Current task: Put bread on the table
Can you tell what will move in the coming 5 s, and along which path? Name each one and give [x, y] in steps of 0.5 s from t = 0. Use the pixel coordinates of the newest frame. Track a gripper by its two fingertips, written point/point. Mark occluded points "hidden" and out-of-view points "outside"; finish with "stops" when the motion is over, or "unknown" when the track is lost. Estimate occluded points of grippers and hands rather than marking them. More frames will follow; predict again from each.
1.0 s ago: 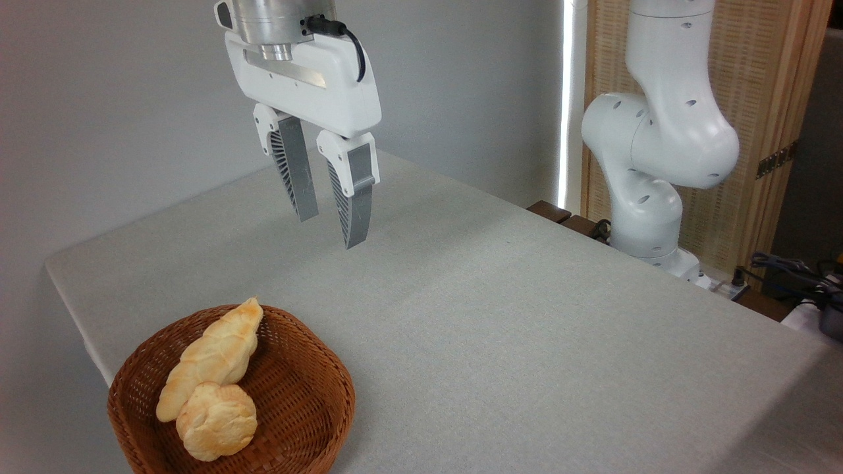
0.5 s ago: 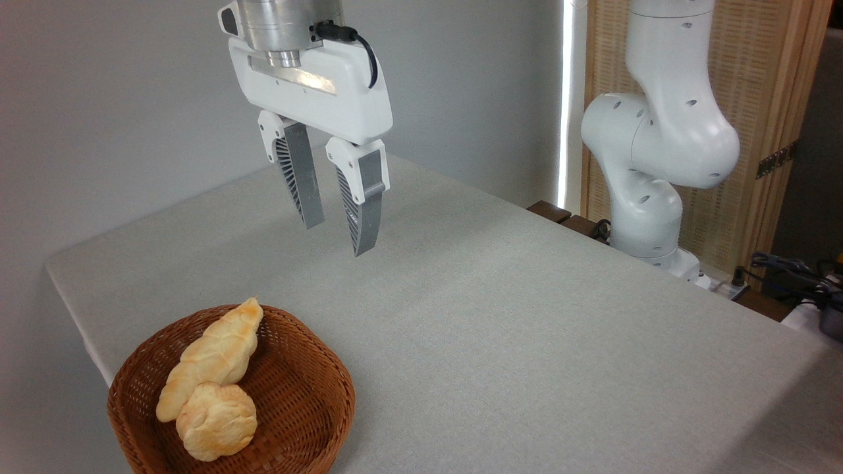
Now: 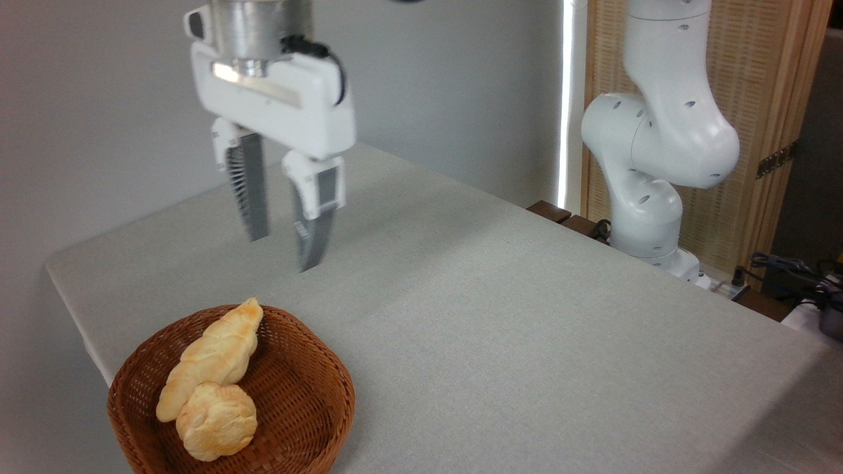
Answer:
long braided bread: [212, 359] [212, 359] [208, 362] [203, 365] [207, 365] [210, 366] [228, 328] [311, 252] [368, 246] [370, 261] [377, 279]
robot gripper: [261, 237]/[310, 267] [202, 286]/[258, 313] [173, 349]/[239, 370] [172, 375]/[232, 393] [179, 375]/[230, 390] [187, 374]/[227, 388] [203, 337]/[241, 356] [288, 264]/[316, 282] [347, 258]/[369, 276] [350, 269]/[371, 288] [350, 265]/[374, 287]

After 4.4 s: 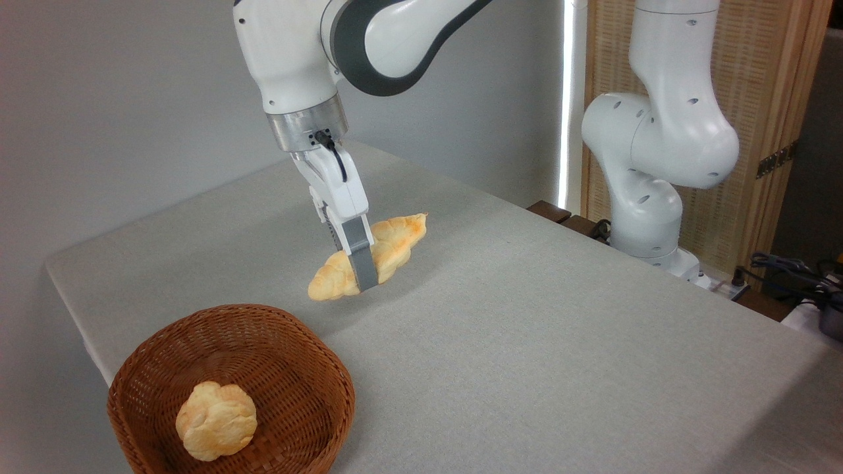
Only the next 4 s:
long braided bread: [369, 258] [376, 275] [383, 293] [387, 305] stops
robot gripper: [350, 270]/[370, 288] [350, 266]/[373, 287] [349, 262]/[376, 285] [342, 243]/[378, 267] [315, 226]/[357, 251] [304, 222]/[350, 249] [315, 226]/[360, 253] [323, 226]/[370, 253] [328, 225]/[378, 252]

